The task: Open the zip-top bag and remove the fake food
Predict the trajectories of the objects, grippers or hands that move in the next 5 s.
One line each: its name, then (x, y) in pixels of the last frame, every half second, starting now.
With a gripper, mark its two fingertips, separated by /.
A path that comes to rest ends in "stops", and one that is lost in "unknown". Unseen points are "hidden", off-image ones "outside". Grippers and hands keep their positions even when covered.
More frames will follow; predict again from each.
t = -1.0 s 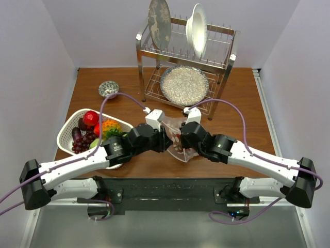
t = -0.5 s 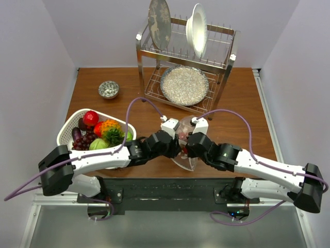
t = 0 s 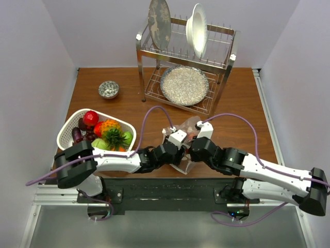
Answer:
clear zip-top bag: (185, 143) (190, 144) (194, 144) (198, 146) (198, 147) (193, 143) (191, 141) (196, 137) (195, 137) (191, 138) (188, 138)
bunch of red fake lychees: (189, 142) (194, 143) (199, 143) (200, 145) (196, 150) (188, 149) (183, 146) (177, 143) (154, 121) (109, 108) (81, 115)
robot's left gripper: (175, 149)/(183, 154) (178, 145)/(186, 152) (185, 142)/(191, 149) (191, 148)/(191, 148) (187, 153)/(187, 153) (178, 151)/(178, 151) (174, 147)/(174, 147) (166, 145)/(166, 145) (149, 129)/(149, 129) (100, 109)/(100, 109) (71, 114)/(71, 114)
robot's right gripper: (189, 150)/(189, 150) (194, 151)/(194, 151) (195, 152)/(195, 152) (197, 151)/(197, 151) (200, 149)/(200, 149) (198, 139)/(198, 139) (198, 141)/(198, 141) (197, 136)/(197, 136) (194, 137)/(194, 137) (187, 140)/(187, 140) (181, 141)/(181, 141)

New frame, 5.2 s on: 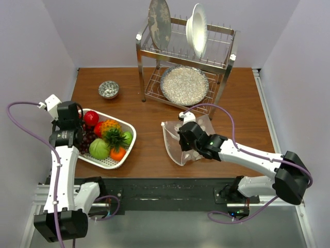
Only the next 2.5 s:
clear zip-top bag: (187, 138) (186, 139) (186, 139) (186, 139) (189, 138) (198, 138)
bunch of red fake lychees: (72, 121) (73, 125) (73, 128) stops
robot's left gripper: (73, 123)/(73, 123) (85, 133)/(87, 131) (84, 134)/(90, 129) (85, 125)/(97, 117) (139, 120)/(154, 121) (158, 132)/(172, 136)
robot's right gripper: (180, 142)/(180, 142) (179, 143)/(179, 143) (179, 143)/(179, 143) (178, 143)/(178, 143) (181, 141)/(181, 141) (195, 139)/(195, 139)

